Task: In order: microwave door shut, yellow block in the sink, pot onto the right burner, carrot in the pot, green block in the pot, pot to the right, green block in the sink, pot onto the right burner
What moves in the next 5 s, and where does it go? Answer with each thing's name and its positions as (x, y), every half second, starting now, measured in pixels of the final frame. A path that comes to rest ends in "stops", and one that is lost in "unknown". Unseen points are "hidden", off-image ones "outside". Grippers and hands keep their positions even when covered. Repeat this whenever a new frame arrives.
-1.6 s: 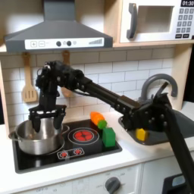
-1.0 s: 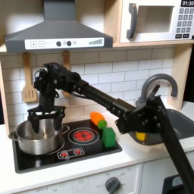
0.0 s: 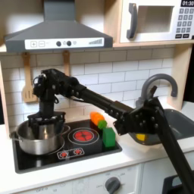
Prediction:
steel pot: (40, 137) (43, 136) (46, 135) (52, 135) (59, 135) (66, 134) (73, 133) (74, 133) stops
gripper: (46, 132) (49, 134) (51, 135) (56, 134) (64, 133) (71, 133) (78, 133) (80, 128) (84, 114) (101, 108) (113, 111)

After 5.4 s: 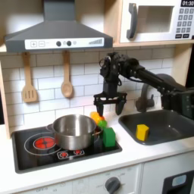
toy carrot: (98, 120) (98, 120) (98, 120) (99, 120) (100, 120) (100, 120) (101, 114) (101, 106) (93, 108) (83, 111) (75, 120)
gripper: (109, 112) (104, 114) (100, 116) (98, 119) (98, 119) (98, 120) (101, 113) (100, 105) (93, 104) (80, 108) (73, 117)

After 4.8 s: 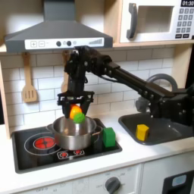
toy carrot: (77, 113) (73, 130) (73, 133) stops
green block: (109, 137) (109, 137) (109, 137) (109, 137) (109, 137) (109, 137) (109, 137) (110, 137) (112, 137) (113, 137) (113, 133)
gripper: (74, 112) (73, 118) (78, 114) (101, 111) (112, 123) (114, 128) (114, 133) stops

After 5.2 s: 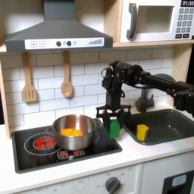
green block: (113, 129) (102, 120) (90, 110) (82, 120) (73, 128) stops
gripper: (113, 126) (107, 105) (90, 106) (81, 115) (80, 121) (83, 116) (93, 115) (95, 121) (96, 124) (98, 126) (98, 133)

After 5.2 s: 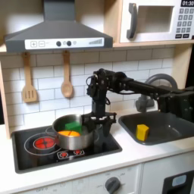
steel pot: (75, 132) (76, 131) (80, 128) (88, 125) (99, 126) (107, 126) (109, 126) stops
toy carrot: (72, 135) (74, 135) (78, 133) (85, 130) (98, 129) (107, 129) (109, 129) stops
green block: (73, 128) (74, 126) (77, 124) (85, 122) (94, 122) (102, 122) (104, 122) stops
gripper: (98, 133) (99, 130) (101, 121) (108, 120) (119, 125) (127, 125) (131, 125) (124, 114) (112, 109) (107, 115) (106, 118)

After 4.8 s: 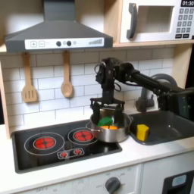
green block: (105, 122) (105, 122) (109, 123) (109, 123) (111, 120) (127, 118) (143, 116) (154, 121) (150, 138) (148, 137) (148, 137)
gripper: (106, 117) (106, 119) (108, 124) (109, 125) (110, 122) (115, 107) (139, 101) (158, 115) (157, 121) (138, 116) (122, 106)

